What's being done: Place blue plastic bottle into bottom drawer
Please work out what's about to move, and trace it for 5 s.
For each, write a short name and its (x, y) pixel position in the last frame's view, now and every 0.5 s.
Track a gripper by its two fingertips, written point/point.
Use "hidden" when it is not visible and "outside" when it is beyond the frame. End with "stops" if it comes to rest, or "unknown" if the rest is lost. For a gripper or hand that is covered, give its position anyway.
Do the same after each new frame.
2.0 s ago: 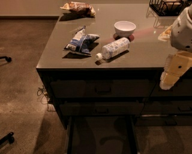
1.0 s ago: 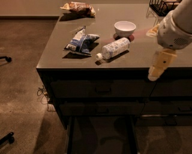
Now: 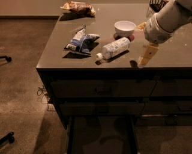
clear plastic bottle with blue label: (114, 49) (114, 49) (114, 49) (114, 49) (114, 49) (114, 49) (114, 49) (114, 49) (114, 49) (116, 51) (118, 53)
robot gripper with yellow fingers: (140, 66)/(135, 29) (135, 61)/(127, 27) (130, 57)/(121, 26) (128, 56)/(118, 26) (125, 57)/(115, 29) (122, 58)/(111, 33) (119, 59)/(108, 38) (117, 58)/(109, 40) (116, 56)/(110, 43) (117, 58)/(111, 45) (118, 60)/(113, 47)

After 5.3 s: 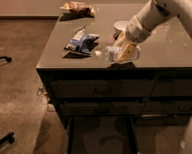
clear plastic bottle with blue label: (119, 54) (114, 66) (110, 75) (108, 80) (108, 93) (107, 112) (105, 118) (106, 120) (107, 122) (107, 124) (105, 127)
robot gripper with yellow fingers: (119, 62)/(114, 48) (113, 74)/(110, 59) (109, 83)/(107, 68) (107, 88)/(105, 73) (106, 100)/(105, 86) (104, 118)/(104, 106) (103, 124)/(103, 112) (103, 125)/(104, 114) (103, 126)/(105, 116) (103, 128)/(105, 118) (102, 131)/(104, 122)

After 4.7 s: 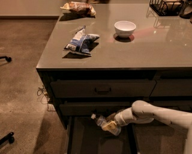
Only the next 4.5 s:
clear plastic bottle with blue label: (107, 125) (105, 129) (104, 131) (104, 132) (105, 134) (105, 135) (106, 135) (109, 135) (111, 132) (112, 129)
robot gripper with yellow fingers: (103, 128)/(105, 119) (101, 132)/(103, 124) (101, 134)/(103, 126) (101, 135)/(103, 127) (101, 137)/(103, 129) (101, 138)/(104, 131) (102, 137)/(104, 131) (102, 139)/(107, 129) (106, 140)/(112, 127) (109, 140)/(116, 126)

